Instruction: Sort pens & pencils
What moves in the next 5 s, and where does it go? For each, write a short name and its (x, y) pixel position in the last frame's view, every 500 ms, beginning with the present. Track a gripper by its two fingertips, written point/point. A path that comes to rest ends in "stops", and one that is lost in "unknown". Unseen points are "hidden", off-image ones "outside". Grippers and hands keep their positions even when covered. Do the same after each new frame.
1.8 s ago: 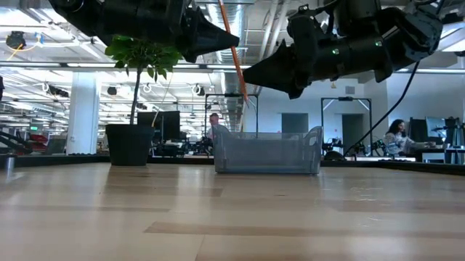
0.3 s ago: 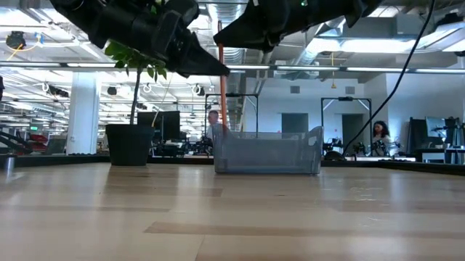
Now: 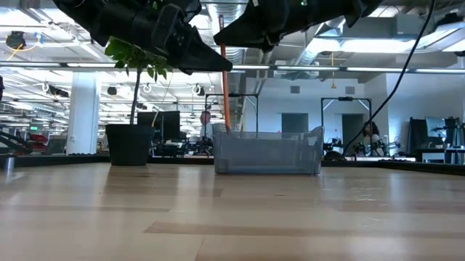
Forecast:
orange pen: (225, 74) (225, 69) (228, 58) (240, 71) (252, 85) (251, 111) (245, 120) hidden hidden hidden hidden
robot's left gripper: (232, 67)/(232, 67) (232, 68)/(232, 67) (229, 74)/(230, 74) (211, 64)/(211, 64) (196, 67)/(195, 67) (189, 77)/(188, 77) (189, 77)/(188, 76) (189, 77)/(188, 76) (189, 77)/(188, 76) (186, 81)/(185, 81) (176, 62)/(177, 62)
robot's right gripper: (214, 37)/(216, 40) (214, 35)/(214, 36) (219, 19)/(219, 20) (245, 17)/(246, 18) (271, 35)/(272, 36) (262, 68)/(263, 70) (260, 94)/(262, 97) (259, 96)/(262, 101) (256, 76)/(260, 81) (269, 60)/(273, 65) (324, 29)/(327, 32)

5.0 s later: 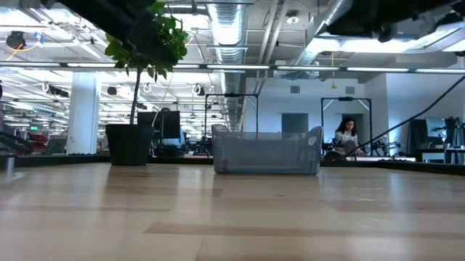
robot's left gripper: (176, 62)/(177, 62) (138, 36)/(139, 36) (113, 55)/(115, 55) (113, 81)/(115, 82) (114, 87)/(116, 87) (126, 69)/(127, 70) (126, 73)/(126, 73) (121, 22)/(120, 21) (123, 28)/(122, 27) (128, 62)/(128, 62) (129, 71)/(128, 71)
robot's right gripper: (324, 29)/(327, 32) (360, 34)/(364, 35) (370, 58)/(374, 58) (366, 79)/(370, 80) (367, 91)/(371, 92) stops

